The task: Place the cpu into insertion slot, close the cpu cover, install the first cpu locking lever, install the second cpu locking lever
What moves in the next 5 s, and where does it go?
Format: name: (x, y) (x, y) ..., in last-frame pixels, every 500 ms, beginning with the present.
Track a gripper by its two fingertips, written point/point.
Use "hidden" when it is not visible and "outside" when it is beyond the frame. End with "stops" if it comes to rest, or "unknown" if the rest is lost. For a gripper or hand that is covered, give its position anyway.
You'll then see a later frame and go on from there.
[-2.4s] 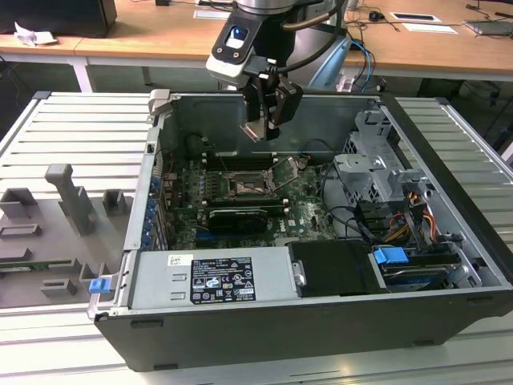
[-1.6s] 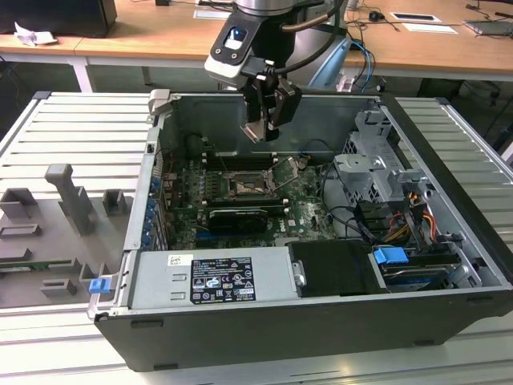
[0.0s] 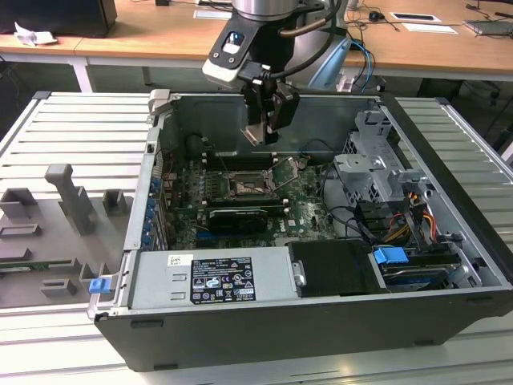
gripper: (269, 147)/(255, 131) (269, 148)/(255, 132) (269, 148)/(256, 132) (269, 149)/(256, 133) (269, 150)/(256, 133) (268, 151)/(256, 135) (267, 153)/(258, 136) stops

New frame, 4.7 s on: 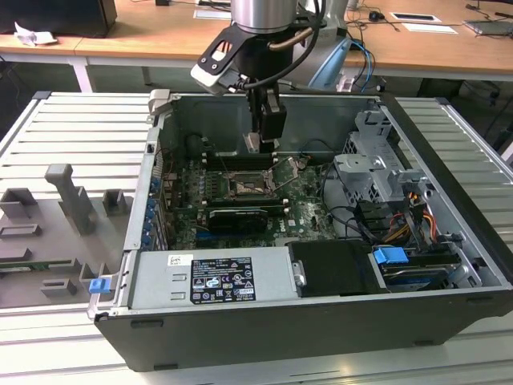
silver cpu chip: (261, 141) (261, 142) (261, 143) (261, 144) (261, 145) (261, 147) (261, 149) stops
gripper: (266, 156)/(259, 138) (266, 157)/(260, 139) (265, 158)/(260, 140) (265, 159)/(260, 141) (265, 160)/(260, 142) (265, 163)/(260, 145) (264, 164)/(260, 146) stops

